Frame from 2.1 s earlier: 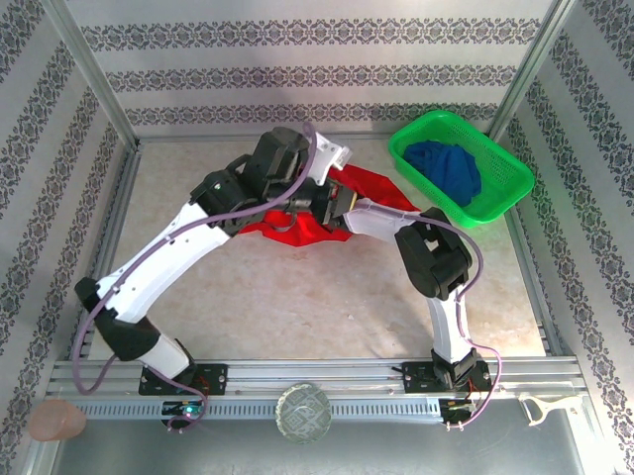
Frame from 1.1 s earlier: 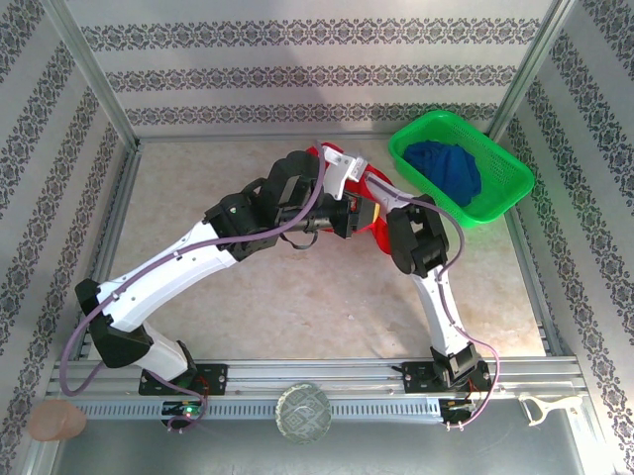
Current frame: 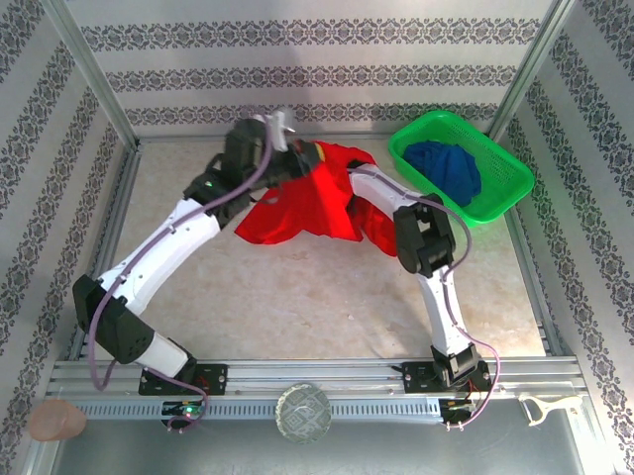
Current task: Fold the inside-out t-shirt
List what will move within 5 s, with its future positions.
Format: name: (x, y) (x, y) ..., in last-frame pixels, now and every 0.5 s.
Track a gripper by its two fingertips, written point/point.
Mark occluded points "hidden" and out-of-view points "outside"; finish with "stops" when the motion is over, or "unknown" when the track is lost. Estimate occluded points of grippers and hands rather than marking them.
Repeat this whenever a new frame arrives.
red t-shirt: (321, 199) (322, 184) (324, 169) (327, 179) (331, 194) (332, 203) (336, 206) (338, 209) (329, 203) (309, 191) (277, 191)
robot's left gripper: (322, 152)/(322, 152) (251, 156)/(251, 156) (240, 162)/(254, 149) (308, 174)/(327, 168) (301, 213)/(301, 213) (250, 219)/(272, 209) (286, 181)/(308, 175) (306, 190)/(329, 182) (322, 184)/(328, 181) (289, 115)/(289, 115) (297, 137)/(297, 136)
robot's right gripper: (324, 219)/(325, 219) (309, 200)/(309, 200) (318, 125)/(319, 125) (317, 154)/(317, 154) (330, 124)/(330, 124) (339, 118)/(340, 118) (352, 138)/(352, 138) (347, 146)/(348, 146) (348, 146)/(348, 146) (375, 164)/(386, 170) (336, 184)/(358, 184)

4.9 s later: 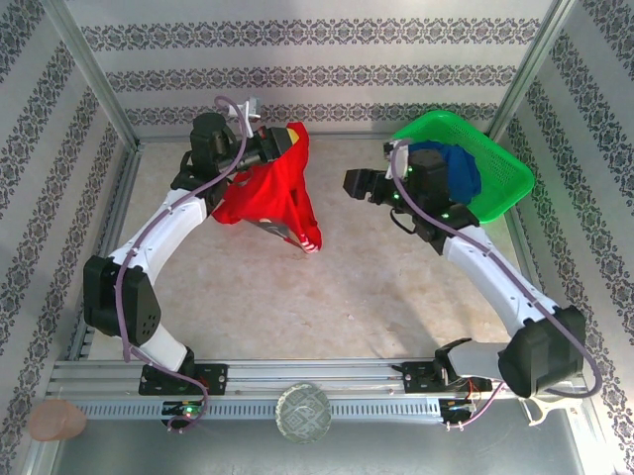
red t-shirt: (274, 190) (288, 197) (291, 196) (290, 184) (288, 171) (294, 176) (306, 205) stops
robot's left gripper: (297, 135)/(297, 135) (297, 141)/(297, 141) (296, 141)/(296, 141) (296, 141)/(296, 141) (253, 134)/(253, 134) (244, 127)/(253, 116) (290, 213)/(311, 209) (301, 205)/(326, 209) (293, 200)/(318, 205) (301, 202)/(314, 204) (314, 195)/(314, 195)
robot's right gripper: (346, 175)/(367, 176) (318, 224)/(340, 223) (330, 211)/(351, 213) (312, 198)/(330, 198) (341, 158)/(341, 159) (336, 144)/(336, 144) (335, 165)/(335, 165) (338, 163)/(338, 163) (343, 167)/(343, 167) (343, 167)/(343, 167) (346, 163)/(347, 163)

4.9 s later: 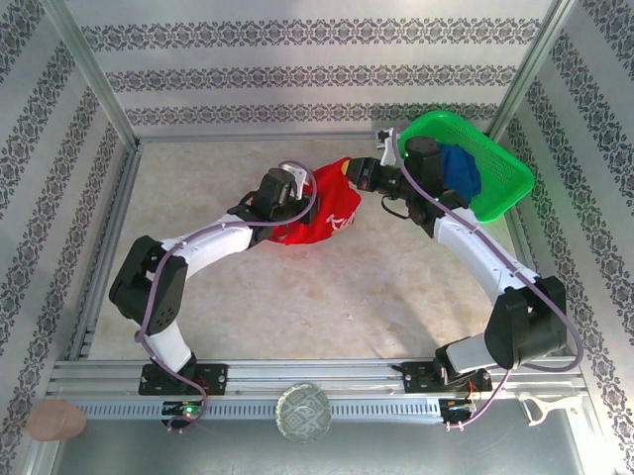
robot's left gripper: (315, 201)/(316, 201) (309, 175)/(310, 175) (314, 180)/(314, 180) (289, 164)/(289, 164) (286, 182)/(293, 177) (272, 173)/(287, 164) (306, 183)/(317, 177) (301, 180)/(309, 174) (302, 157)/(311, 156) (317, 164)/(323, 163) (324, 148)/(324, 148)
robot's right gripper: (344, 166)/(344, 166) (341, 197)/(360, 204) (315, 200)/(339, 204) (313, 196)/(314, 196) (303, 163)/(303, 163) (320, 163)/(320, 163) (321, 166)/(321, 167) (327, 161)/(327, 161) (328, 159)/(328, 160) stops

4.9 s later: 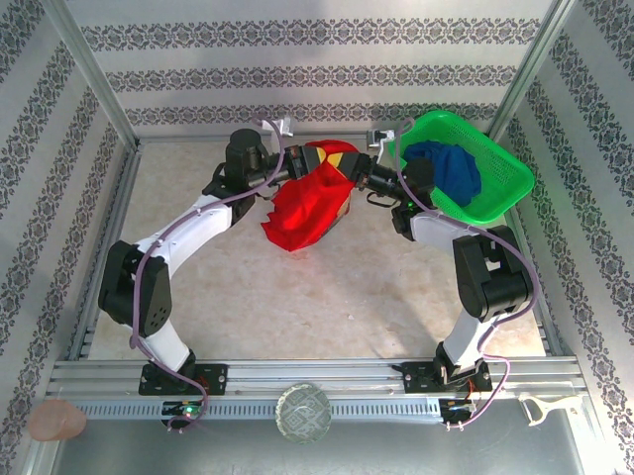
red t-shirt: (311, 198) (326, 194) (325, 203) (326, 200) (325, 201) (325, 201) (326, 198) (326, 203) (326, 209) (326, 212) (325, 217)
robot's left gripper: (324, 154)/(324, 154) (309, 125)/(309, 125) (311, 125)/(311, 125) (312, 125)/(312, 125) (313, 127)/(313, 127) (313, 128)/(313, 128) (279, 125)/(279, 125) (278, 142)/(279, 139) (314, 165)/(325, 159) (299, 173)/(315, 164) (315, 161)/(315, 161)
robot's right gripper: (329, 158)/(329, 159) (365, 164)/(369, 173) (338, 154)/(357, 153) (323, 157)/(344, 154) (332, 150)/(353, 147) (316, 155)/(333, 152) (328, 153)/(328, 152) (327, 156)/(328, 156) (328, 162)/(328, 162) (328, 164)/(328, 164) (335, 169)/(342, 171)

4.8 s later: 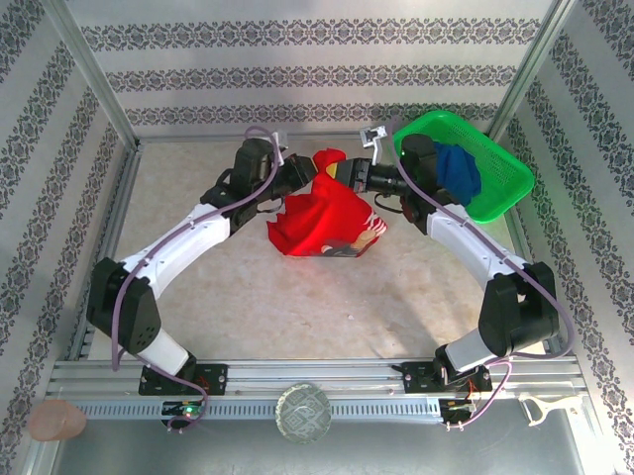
red t-shirt: (326, 215) (324, 219) (322, 224) (319, 225) (312, 214) (296, 213) (281, 213) (274, 213) (273, 214) (274, 212) (283, 192)
robot's left gripper: (313, 168)/(315, 167) (301, 151)/(301, 151) (308, 171)/(308, 171) (309, 175)/(309, 175) (271, 147)/(271, 147) (278, 158)/(278, 158) (267, 234)/(267, 234) (267, 209)/(267, 209) (267, 210)/(267, 210) (266, 209)/(266, 209) (248, 153)/(248, 153)
robot's right gripper: (329, 168)/(329, 168) (369, 171)/(382, 177) (331, 175)/(350, 174) (308, 174)/(323, 173) (357, 125)/(357, 125) (327, 139)/(340, 138) (299, 227)/(317, 223) (292, 236)/(310, 226) (293, 217)/(309, 212) (295, 217)/(295, 217) (315, 152)/(316, 152)

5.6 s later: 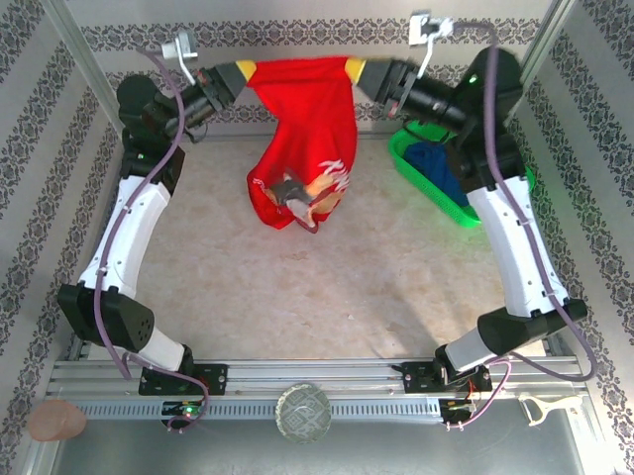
red t-shirt: (306, 142) (308, 171) (309, 201) (311, 231) (306, 234) (303, 245) (302, 247) (314, 245) (326, 229) (333, 222) (334, 230)
robot's left gripper: (250, 66)/(250, 66) (269, 87)/(272, 83) (239, 150)/(253, 138) (313, 250)/(337, 250) (288, 246)/(288, 246) (262, 192)/(266, 192) (277, 252)/(299, 255) (295, 280)/(295, 280) (291, 190)/(291, 190) (267, 184)/(286, 182) (278, 234)/(304, 242)
robot's right gripper: (351, 64)/(351, 64) (307, 74)/(307, 74) (280, 127)/(302, 128) (342, 192)/(364, 196) (345, 242)/(346, 242) (345, 226)/(361, 234) (339, 233)/(353, 241) (351, 221)/(351, 221) (386, 183)/(386, 183) (383, 188)/(396, 197) (343, 231)/(360, 234)

